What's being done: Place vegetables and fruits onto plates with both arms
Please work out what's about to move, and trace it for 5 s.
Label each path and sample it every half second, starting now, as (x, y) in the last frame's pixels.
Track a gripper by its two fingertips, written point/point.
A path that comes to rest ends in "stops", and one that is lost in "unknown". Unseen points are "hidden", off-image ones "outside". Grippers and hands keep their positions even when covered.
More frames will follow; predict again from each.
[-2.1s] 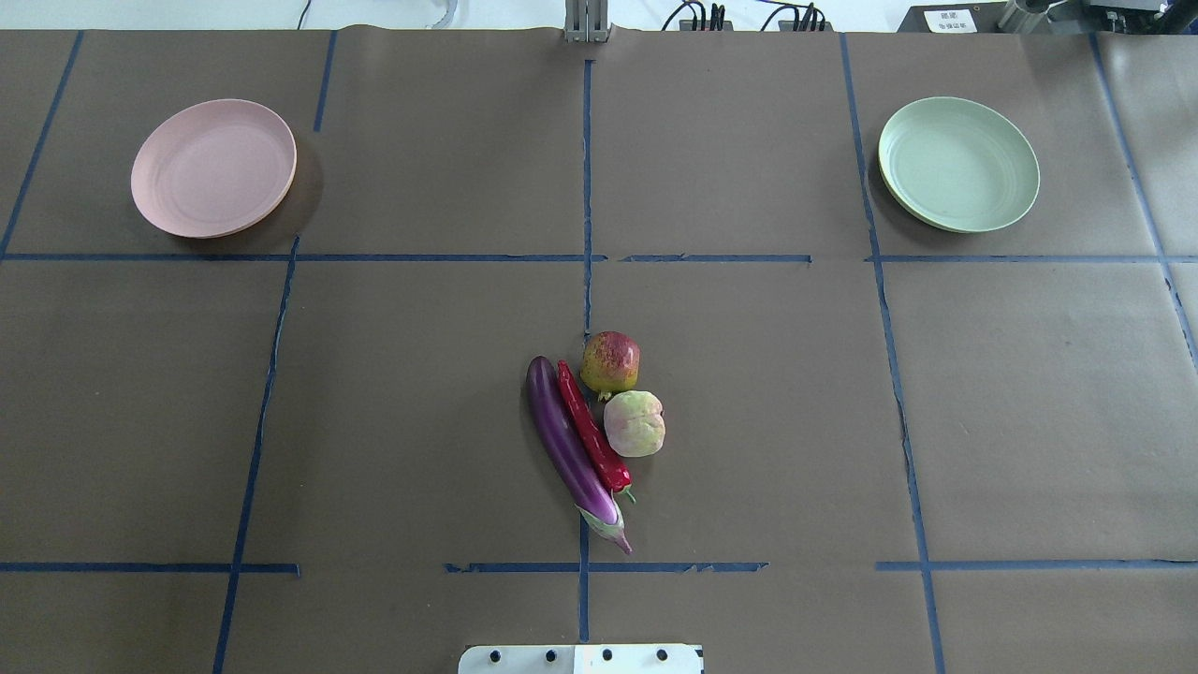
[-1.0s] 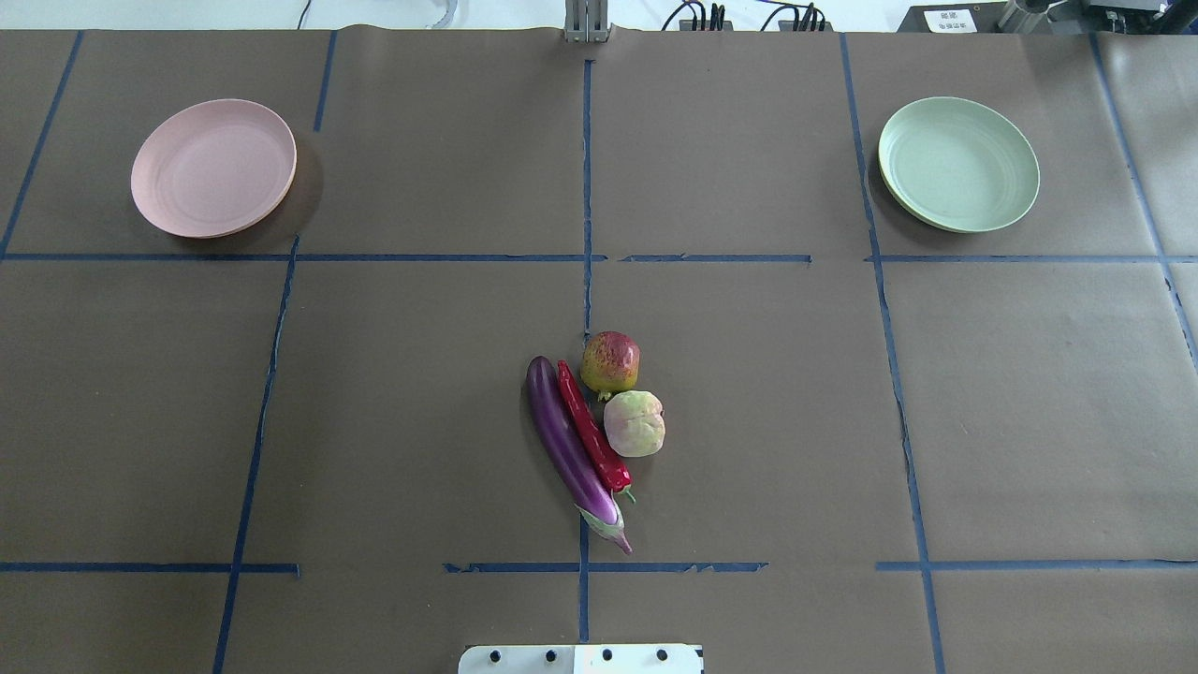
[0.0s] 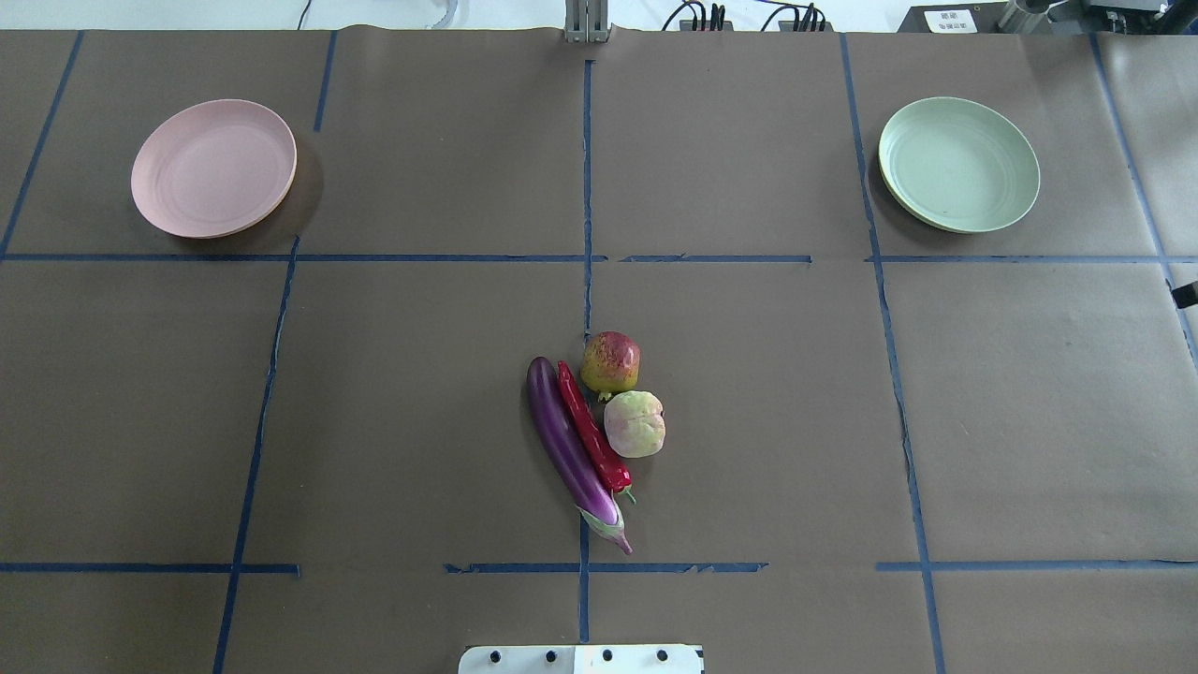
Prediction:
pale peach: (635, 423) (635, 423) (635, 423) (635, 423) (635, 423) (650, 418) (698, 400) (766, 351) (864, 249) (963, 147) (969, 138)
robot's left gripper: outside outside outside outside outside outside outside outside outside/(11, 300) (214, 331)/(285, 314) (440, 408)/(507, 381)
robot's right gripper: (1115, 284)/(1173, 276) (811, 280)/(876, 282) (626, 358)/(698, 362) (590, 394)/(664, 394) (596, 407)/(667, 407) (601, 418)/(668, 417) (650, 403)/(706, 402) (775, 301)/(832, 285) (888, 185)/(939, 163) (940, 148)/(987, 126) (943, 146)/(1000, 119)

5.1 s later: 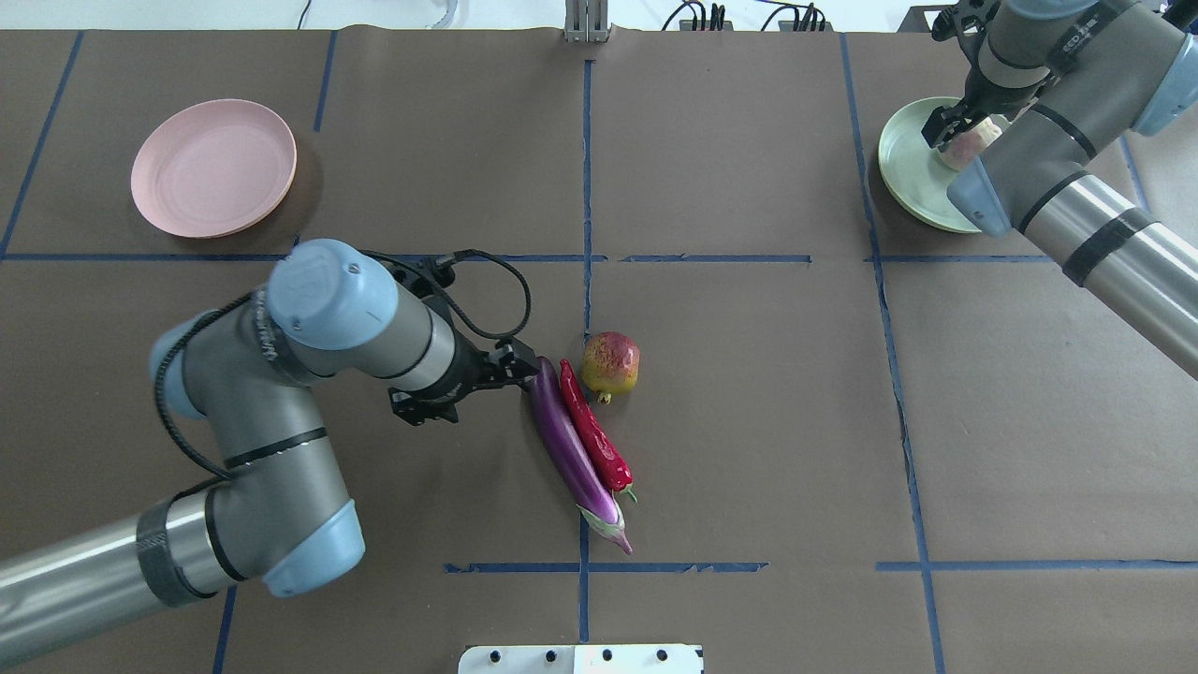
purple eggplant: (571, 449) (571, 449) (567, 444) (514, 373) (460, 301) (338, 213) (204, 145) (141, 125) (137, 135) (185, 142) (222, 135)
red-green pomegranate: (610, 363) (610, 363) (610, 363) (610, 363) (610, 363) (610, 363) (610, 363) (610, 363) (605, 363) (616, 342) (712, 256)
robot's left gripper: (467, 418)/(533, 390) (513, 440)/(569, 412) (525, 447)/(574, 422) (543, 439)/(566, 428) (474, 312)/(492, 300) (308, 190)/(327, 181) (150, 112)/(172, 105) (105, 101)/(128, 94) (99, 110)/(128, 103) (89, 124)/(159, 104) (124, 128)/(191, 106)
robot's right gripper: (939, 144)/(1001, 115) (931, 144)/(993, 115) (931, 144)/(992, 115) (915, 140)/(977, 113) (798, 170)/(863, 162) (668, 264)/(736, 273) (596, 339)/(666, 359) (574, 348)/(641, 370) (576, 353)/(634, 369) (582, 348)/(633, 363) (680, 250)/(732, 259)

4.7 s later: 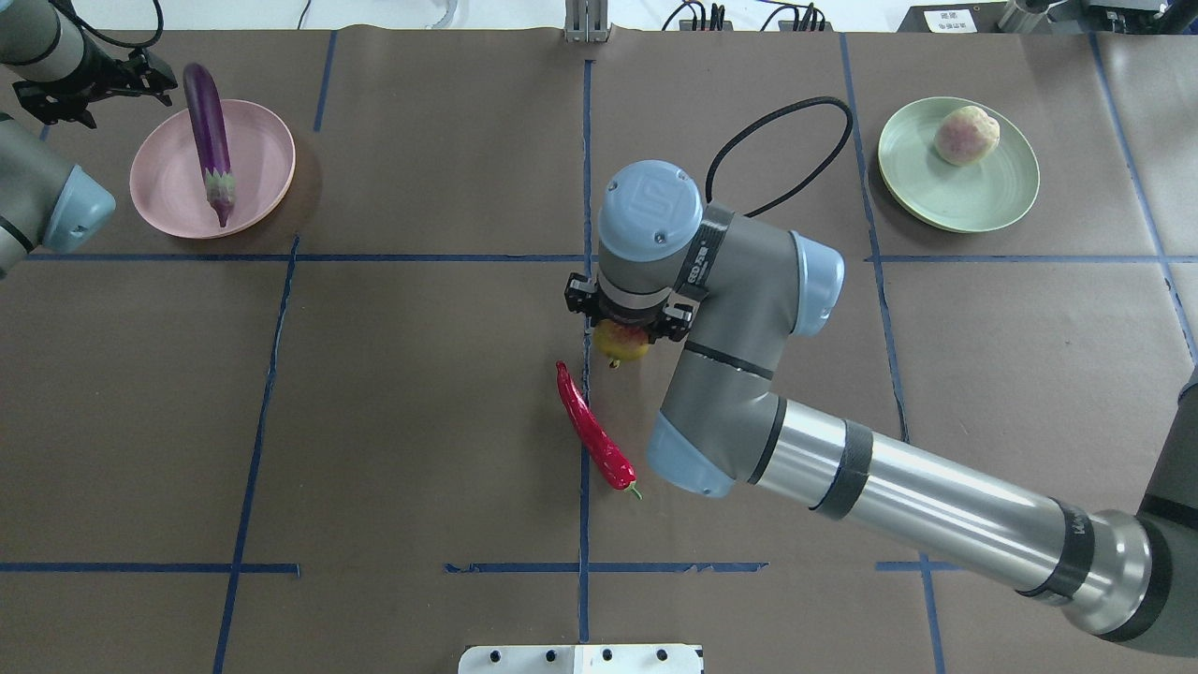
red chili pepper: (595, 431) (595, 431) (595, 431) (595, 431) (595, 431) (595, 431) (600, 424) (569, 328) (383, 234) (188, 158) (137, 147)
red-green pomegranate: (623, 331) (770, 220) (931, 165) (972, 169) (1008, 172) stops
robot's left gripper: (94, 122)/(165, 102) (147, 135)/(212, 108) (260, 198)/(319, 161) (400, 301)/(460, 266) (501, 398)/(561, 356) (556, 426)/(611, 389) (572, 423)/(607, 399) (558, 338)/(571, 327) (373, 192)/(387, 182) (163, 140)/(181, 133) (113, 135)/(131, 128)
robot's right gripper: (600, 322)/(651, 336) (751, 205)/(804, 208) (902, 164)/(957, 158) (946, 167)/(1000, 160) (940, 158)/(1009, 149) (942, 140)/(1011, 137) (945, 142)/(1014, 139) (945, 144)/(1014, 142) (966, 135)/(1033, 140) (1009, 141)/(1072, 153) (1020, 152)/(1084, 164)

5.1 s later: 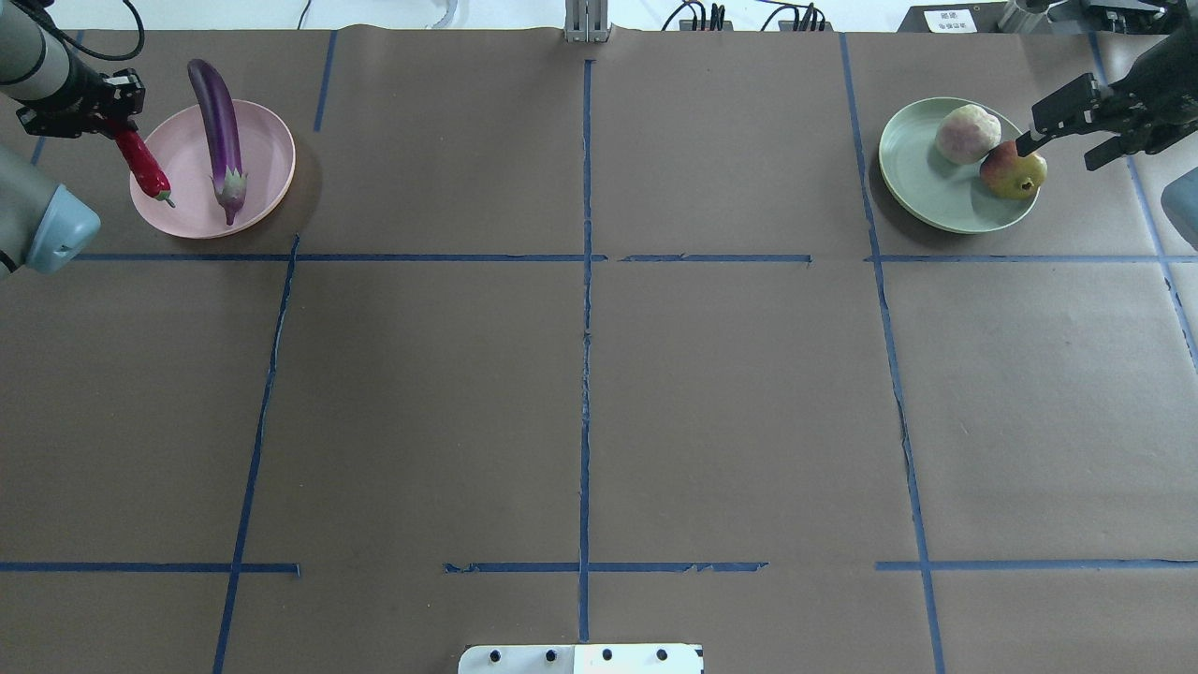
red chili pepper: (133, 148) (167, 167) stops
robot's left gripper: (112, 136)/(137, 127) (106, 156)/(171, 129) outside/(65, 221) outside outside outside outside outside outside outside outside
robot's right gripper: (1020, 153)/(1084, 165) (1045, 140)/(1109, 153) (1176, 154)/outside outside outside outside outside outside outside outside outside

